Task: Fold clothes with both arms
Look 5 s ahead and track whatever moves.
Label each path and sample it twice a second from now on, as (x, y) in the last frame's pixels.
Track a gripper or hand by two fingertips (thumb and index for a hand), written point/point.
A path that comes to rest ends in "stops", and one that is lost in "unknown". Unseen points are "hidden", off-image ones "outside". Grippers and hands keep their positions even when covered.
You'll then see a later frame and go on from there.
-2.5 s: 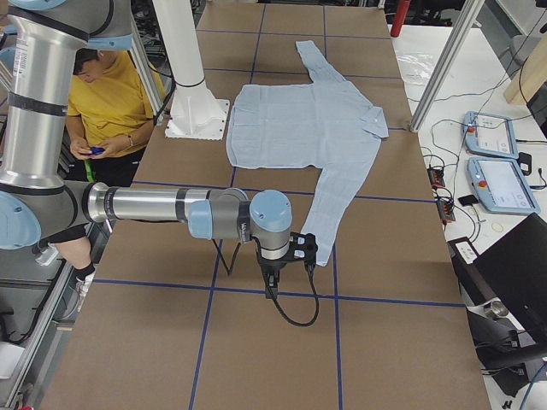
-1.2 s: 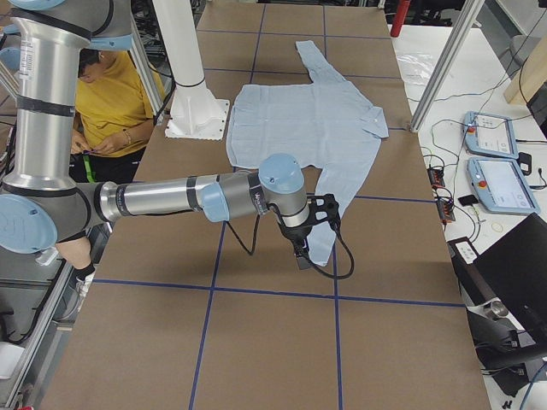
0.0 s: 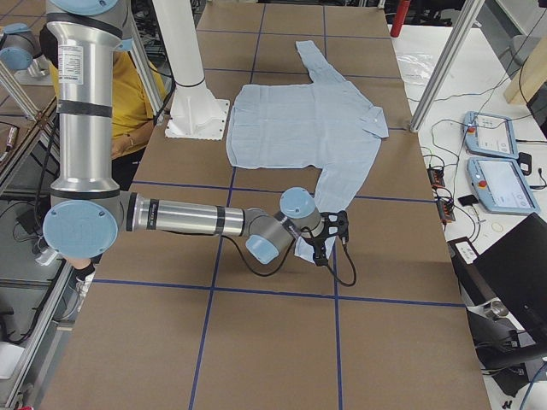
light blue shirt: (311, 135) (311, 135) (311, 135) (311, 135) (311, 135) (311, 134) (310, 129) (308, 125) (307, 123) stops
robot's right gripper: (324, 237)/(325, 261) (319, 242)/(318, 262) (317, 248)/(317, 266) (317, 253)/(316, 267) (317, 259)/(317, 260) (327, 236)/(327, 236) (344, 170)/(344, 170) (343, 121)/(342, 122) (342, 95)/(342, 95) (333, 83)/(333, 83) (326, 82)/(326, 83)

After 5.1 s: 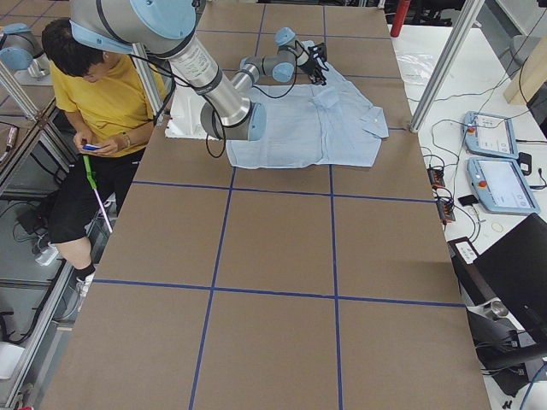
robot's left gripper: outside outside outside (312, 3)/(307, 9) (307, 21)/(304, 26) (302, 32)/(301, 35) (299, 39)/(298, 43) stops
robot's right gripper: (325, 81)/(325, 85) (329, 74)/(330, 85) (356, 95)/(357, 111) (368, 141)/(376, 159) (359, 177)/(368, 198) (353, 183)/(361, 205) (351, 187)/(358, 210) stops

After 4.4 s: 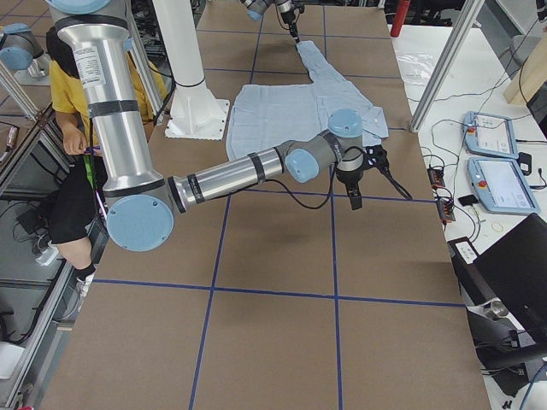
hand on the left: (86, 147)/(82, 153) (87, 147)/(83, 153) (88, 148)/(83, 154) (88, 147)/(84, 154) (89, 147)/(85, 154) (89, 147)/(86, 153) (90, 146)/(87, 153) (91, 146)/(89, 152) (96, 144)/(93, 151) (93, 144)/(91, 151) (91, 145)/(88, 151)
robot's left gripper: (298, 44)/(298, 44) (299, 44)/(299, 44) (314, 40)/(314, 40) (337, 49)/(337, 49) (337, 79)/(337, 79) (325, 107)/(325, 107) (319, 120)/(318, 122) (312, 108)/(307, 114) (300, 85)/(293, 92) (276, 80)/(272, 87) (255, 82)/(251, 90)
robot's right gripper: (348, 186)/(355, 208) (348, 186)/(355, 208) (348, 186)/(355, 208) (348, 187)/(354, 209) (345, 188)/(352, 210) (345, 188)/(351, 211) (345, 188)/(350, 210) (339, 170)/(342, 192) (305, 143)/(302, 162) (263, 141)/(258, 158) (258, 141)/(253, 158)

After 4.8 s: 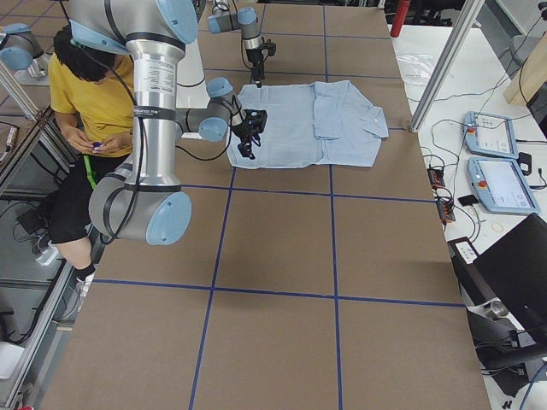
hand on the left: (91, 144)/(89, 151) (90, 145)/(87, 152) (89, 146)/(86, 152) (88, 146)/(85, 153) (88, 146)/(84, 152) (87, 146)/(84, 152) (86, 141)/(82, 147) (85, 136)/(81, 141) (85, 132)/(79, 136) stops
hand on the right: (100, 144)/(94, 150) (99, 145)/(93, 151) (99, 146)/(93, 151) (98, 146)/(92, 151) (98, 146)/(92, 151) (98, 146)/(92, 151) (96, 141)/(91, 147) (94, 135)/(89, 143) (92, 130)/(88, 138) stops
robot's left gripper: (260, 82)/(256, 89) (248, 83)/(245, 91) (245, 87)/(243, 92) (246, 89)/(246, 89) (247, 88)/(247, 88) (249, 88)/(249, 88) (251, 87)/(251, 87) (252, 87)/(252, 87) (252, 87)/(252, 87) (252, 87)/(252, 87) (249, 78)/(248, 78)
robot's right gripper: (258, 141)/(253, 158) (258, 141)/(253, 158) (258, 141)/(253, 158) (258, 141)/(253, 158) (258, 141)/(253, 159) (254, 145)/(248, 162) (249, 153)/(245, 164) (245, 160)/(241, 170) (239, 162)/(237, 169) (237, 166)/(237, 166) (232, 154)/(232, 155)

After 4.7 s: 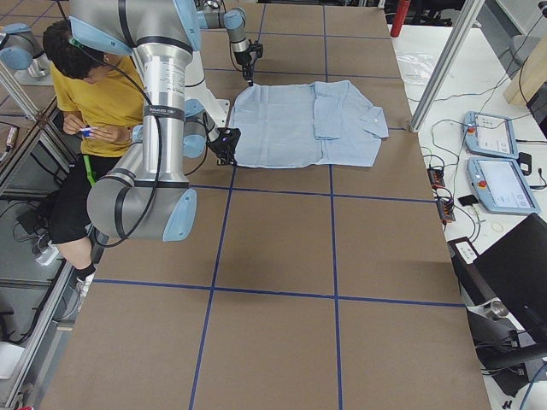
light blue shirt: (304, 126) (299, 122) (294, 119) (297, 119) (308, 121) (316, 123) stops
hand on the left: (84, 128)/(79, 132) (83, 131)/(78, 135) (83, 134)/(78, 138) (85, 136)/(80, 140) (88, 138)/(85, 143) (91, 139)/(89, 144) (92, 137)/(90, 143) (92, 136)/(90, 141) (92, 137)/(90, 143) stops
hand on the right: (91, 128)/(87, 136) (94, 131)/(89, 138) (96, 134)/(91, 139) (97, 136)/(92, 141) (97, 137)/(93, 142) (97, 137)/(93, 143) (97, 137)/(94, 143) (98, 136)/(95, 142) (99, 137)/(94, 144) stops
robot's left gripper: (252, 87)/(252, 87) (243, 67)/(243, 67) (232, 41)/(232, 41) (261, 56)/(261, 56) (303, 45)/(303, 45) (328, 61)/(328, 61) (337, 79)/(337, 79) (334, 84)/(334, 84) (329, 79)/(329, 84) (309, 71)/(306, 78) (293, 81)/(290, 88)
robot's right gripper: (236, 165)/(236, 165) (227, 143)/(227, 144) (223, 122)/(223, 122) (253, 113)/(253, 113) (293, 105)/(293, 105) (325, 120)/(325, 120) (337, 144)/(337, 144) (337, 151)/(337, 151) (338, 140)/(335, 149) (336, 133)/(332, 150) (336, 133)/(331, 149)

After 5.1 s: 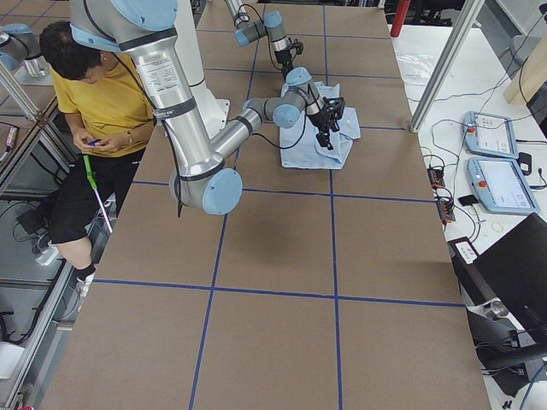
light blue shirt: (317, 126) (317, 126) (317, 126) (312, 114) (319, 98) (327, 90) (332, 89) (336, 89) stops
robot's left gripper: (291, 83)/(289, 89) (287, 88)/(285, 92) (287, 90)/(287, 90) (300, 75)/(300, 75) (331, 57)/(331, 57) (367, 55)/(367, 56) (376, 46)/(374, 53) (376, 35)/(371, 47) stops
robot's right gripper: (336, 133)/(331, 149) (335, 133)/(331, 149) (336, 132)/(331, 149) (334, 132)/(330, 148) (332, 129)/(328, 145) (330, 119)/(326, 136) (334, 109)/(329, 125) (340, 100)/(331, 113) (334, 101)/(326, 112) (334, 104)/(326, 115) (331, 106)/(325, 115)

